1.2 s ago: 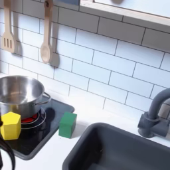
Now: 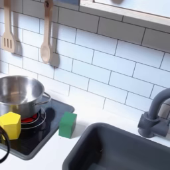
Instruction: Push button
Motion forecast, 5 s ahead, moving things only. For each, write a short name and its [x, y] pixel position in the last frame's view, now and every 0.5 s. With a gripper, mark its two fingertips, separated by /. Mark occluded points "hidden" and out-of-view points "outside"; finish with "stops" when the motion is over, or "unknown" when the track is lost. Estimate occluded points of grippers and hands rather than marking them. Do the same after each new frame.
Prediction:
black robot gripper: outside outside outside outside [1, 91]/[0, 88] [2, 56]/[0, 54] [1, 35]/[0, 32] outside outside outside outside

